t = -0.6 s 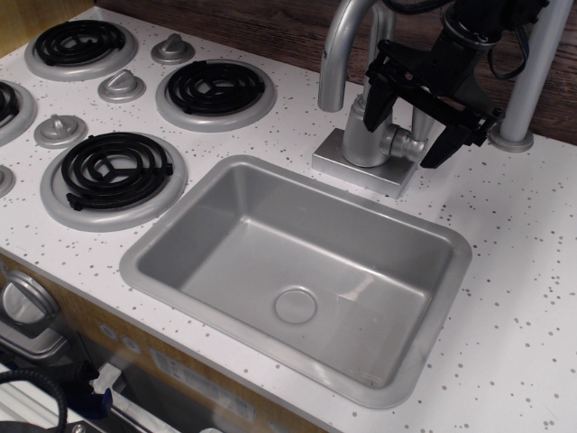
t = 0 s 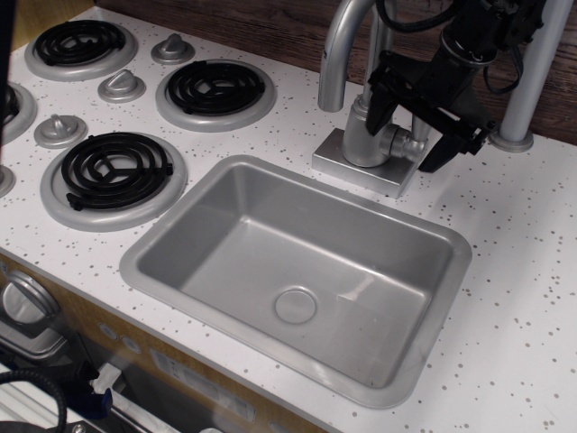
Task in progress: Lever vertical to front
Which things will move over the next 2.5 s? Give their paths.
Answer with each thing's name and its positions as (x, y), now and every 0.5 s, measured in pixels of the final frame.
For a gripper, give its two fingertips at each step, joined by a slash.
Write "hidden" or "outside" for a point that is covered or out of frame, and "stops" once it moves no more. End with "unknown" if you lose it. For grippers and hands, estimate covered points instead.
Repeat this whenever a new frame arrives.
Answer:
silver faucet lever: (419, 126) (419, 126) (419, 126) (417, 129) (408, 150) (400, 169)
black robot gripper: (371, 131)/(424, 170) (386, 118)/(431, 156) (397, 108)/(431, 137) (403, 106)/(428, 128) (386, 150)/(412, 167) (372, 187)/(399, 201)

